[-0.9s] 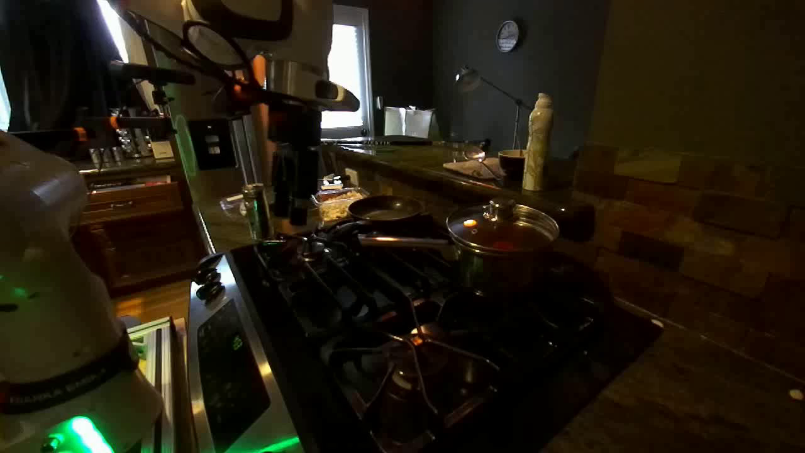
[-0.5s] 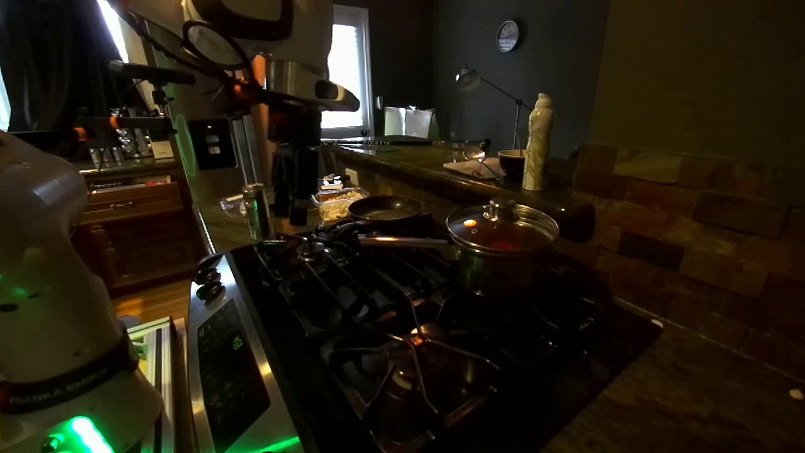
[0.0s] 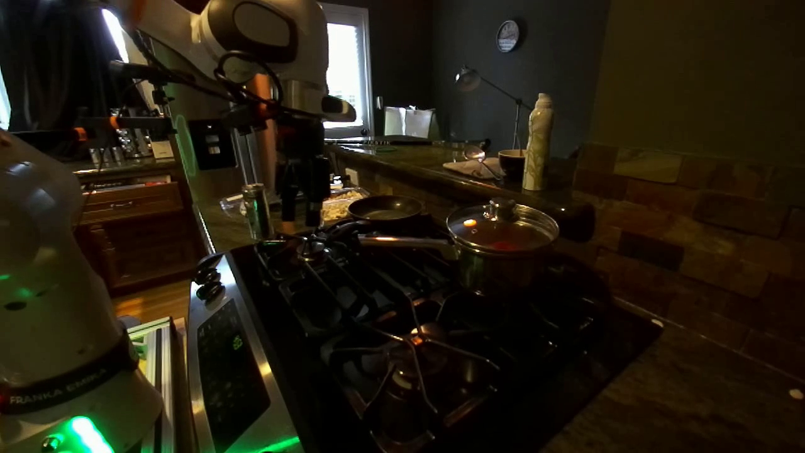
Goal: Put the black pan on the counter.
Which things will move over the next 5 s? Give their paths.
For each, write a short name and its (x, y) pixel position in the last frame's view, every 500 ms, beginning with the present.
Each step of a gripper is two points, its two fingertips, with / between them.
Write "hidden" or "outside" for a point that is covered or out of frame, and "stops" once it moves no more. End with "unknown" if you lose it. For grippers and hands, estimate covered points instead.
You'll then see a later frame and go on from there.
black frying pan: (381, 211) (381, 211) (381, 211) (381, 211) (381, 211) (381, 211) (381, 211) (381, 211) (376, 209) (368, 189) (361, 171)
gripper: (313, 226)/(290, 222) (338, 196)/(308, 199) (352, 190)/(321, 193) (358, 209)/(325, 206) (357, 222)/(325, 218) (370, 231)/(337, 228) (376, 237)/(349, 234) (372, 239)/(362, 238) (360, 232)/(360, 232) (352, 214)/(352, 214) (346, 191)/(346, 191)

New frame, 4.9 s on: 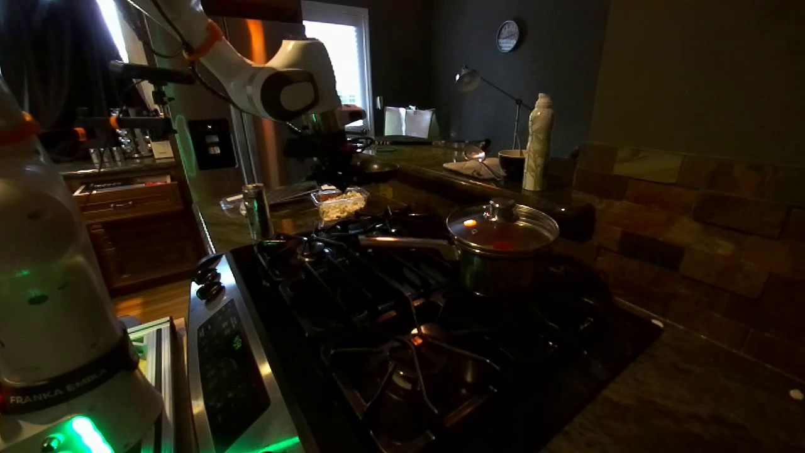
black frying pan: (361, 172) (361, 159) (378, 137) (391, 125) (407, 122) (418, 125) (426, 131) (430, 138) (430, 145) (429, 151) (429, 153)
gripper: (345, 196)/(345, 196) (345, 176)/(345, 176) (363, 158)/(363, 158) (377, 142)/(377, 142) (389, 141)/(389, 141) (404, 143)/(404, 143) (408, 146)/(408, 146) (418, 157)/(418, 157) (415, 162)/(415, 162) (417, 162)/(414, 162) (424, 156)/(409, 156)

